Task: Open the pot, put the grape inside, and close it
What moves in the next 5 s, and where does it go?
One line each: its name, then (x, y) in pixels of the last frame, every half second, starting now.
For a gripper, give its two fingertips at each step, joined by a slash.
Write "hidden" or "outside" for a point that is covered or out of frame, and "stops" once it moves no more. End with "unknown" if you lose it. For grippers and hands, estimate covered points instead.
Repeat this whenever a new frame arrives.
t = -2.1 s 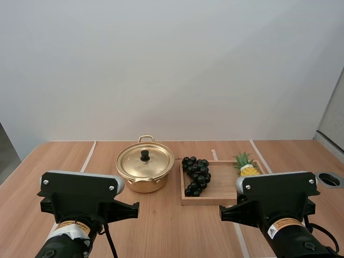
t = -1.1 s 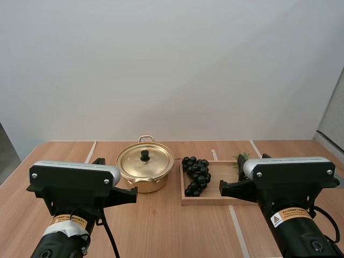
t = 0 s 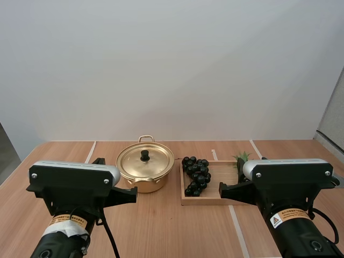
robot's left gripper: (101, 163)/(101, 163) (101, 163)/(101, 163) (52, 82)/(52, 82) outside outside outside outside (85, 8)/(121, 10) (113, 90)/(141, 91) (121, 118)/(146, 122) (122, 126)/(145, 132)
robot's right gripper: (240, 162)/(265, 162) (241, 161)/(266, 161) (274, 93)/(302, 90) outside outside outside outside outside outside outside outside

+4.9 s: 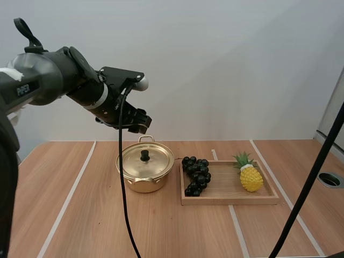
gold pot lid with black knob: (145, 160) (145, 160) (145, 160) (145, 160) (145, 160) (145, 160) (144, 157) (145, 110) (139, 89) (133, 84) (128, 79)
robot's left gripper: (122, 123)/(145, 129) (124, 128)/(146, 133) (128, 148)/(149, 153) (136, 145)/(156, 150) (140, 147)/(160, 154) (140, 151)/(159, 158) (145, 149)/(152, 151) (143, 100)/(152, 102) (136, 78)/(146, 79) (129, 67)/(139, 69) (125, 64)/(135, 67)
robot's right gripper: outside (231, 16)/(264, 16) (214, 79)/(242, 80) (213, 83)/(240, 84) (213, 81)/(241, 82) (213, 80)/(241, 82) (213, 80)/(241, 82) (212, 92)/(239, 92) (207, 136)/(233, 133) (192, 154)/(216, 149) (193, 167)/(216, 162)

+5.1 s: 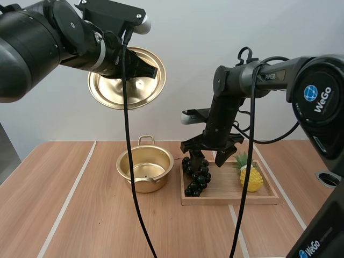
gold pot lid with black knob: (127, 78) (127, 78) (127, 78) (127, 77) (127, 75) (98, 53) (46, 39) hidden hidden hidden hidden
bunch of black grapes: (196, 175) (196, 175) (196, 175) (195, 164) (192, 147) (185, 140) (171, 138) (161, 145) (150, 152) (140, 160) (142, 164)
robot's left gripper: (125, 64)/(135, 67) (125, 64)/(135, 67) (125, 65)/(135, 68) (125, 65)/(135, 68) (125, 63)/(135, 66) (94, 42)/(107, 46) (33, 19)/(52, 24) outside outside stops
robot's right gripper: (193, 169)/(216, 164) (190, 170)/(213, 166) (187, 180)/(209, 177) (192, 182)/(205, 180) (191, 151)/(203, 149) (185, 143)/(197, 140) (172, 141)/(182, 137) (139, 142)/(148, 136) (140, 152)/(149, 146) (143, 164)/(151, 158) (152, 172)/(160, 166)

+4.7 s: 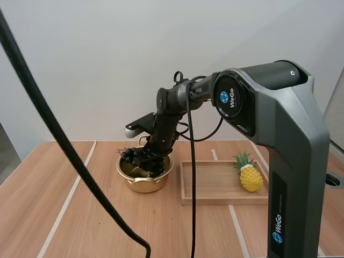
robot's right gripper: (149, 168)/(157, 162) (153, 175)/(161, 169) (153, 176)/(161, 170) (147, 178)/(162, 169) (146, 164)/(164, 153) (146, 146)/(164, 135) (151, 101)/(172, 89) (224, 1)/outside outside outside outside

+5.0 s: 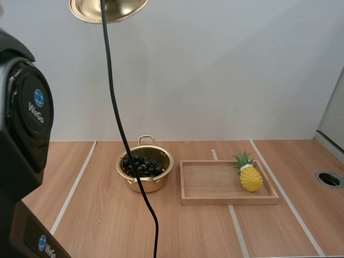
gold pot lid with black knob: (109, 1) (124, 73) (134, 121) (138, 140) (140, 149) (142, 157) (143, 160) stops
robot's left gripper: outside (125, 62)/(134, 62) (134, 117)/(141, 117) (145, 134)/(152, 136) (140, 135)/(147, 138) (142, 148)/(149, 150) (143, 155)/(150, 157) (142, 157)/(149, 159) (141, 157)/(149, 159) (129, 124)/(150, 130) (114, 32)/(114, 32)

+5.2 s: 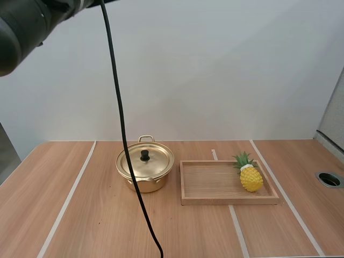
robot's left gripper: outside outside outside outside (63, 64)/(63, 64) (89, 150)/(90, 150) (104, 163)/(104, 163) (105, 166)/(105, 166) (111, 182)/(111, 182) stops
robot's right gripper: outside outside outside (320, 18)/(320, 18) (291, 84)/(291, 84) (254, 156)/(254, 156) (252, 180)/(252, 180) (249, 193)/(249, 193) (248, 190)/(248, 190) stops

